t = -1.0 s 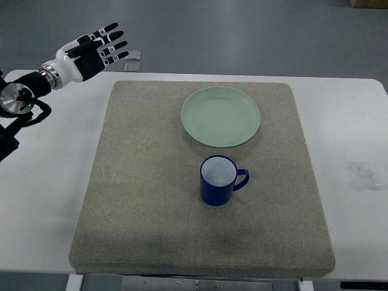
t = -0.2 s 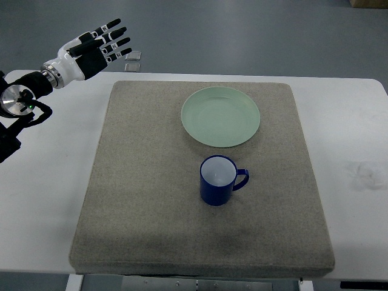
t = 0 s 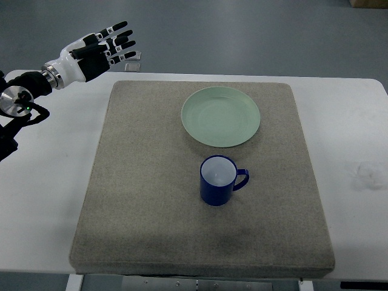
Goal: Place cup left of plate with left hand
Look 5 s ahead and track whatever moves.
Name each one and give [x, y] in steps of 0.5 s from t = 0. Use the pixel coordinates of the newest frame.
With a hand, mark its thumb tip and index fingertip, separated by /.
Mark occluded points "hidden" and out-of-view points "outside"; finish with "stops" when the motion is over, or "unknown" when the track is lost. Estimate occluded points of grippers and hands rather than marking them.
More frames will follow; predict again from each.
black and white robot hand: [128, 39]/[127, 23] [143, 78]/[149, 49] [164, 137]/[180, 94] [187, 172]/[208, 125] [203, 187]/[225, 141] [210, 193]/[233, 147] [215, 196]/[238, 150] [218, 199]/[241, 155] [221, 199]/[243, 163] [222, 198]/[242, 167] [221, 189]/[239, 161]

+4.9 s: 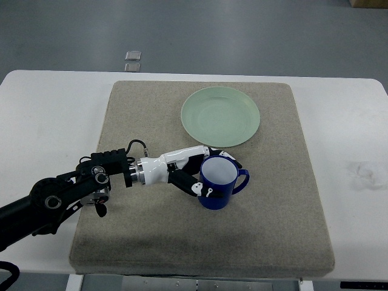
blue mug with white interior: [221, 182] [205, 150] [155, 111] [125, 94] [119, 99] [118, 109] [118, 119] stops
black and white robot hand: [223, 195]/[242, 167] [208, 162]/[225, 131] [163, 116]/[169, 88] [136, 97]/[135, 70] [130, 103]/[128, 76] [130, 114]/[128, 85] [129, 125]/[127, 94] [124, 129]/[121, 92] [116, 129]/[113, 89] [96, 113]/[93, 74] [81, 76]/[73, 37]

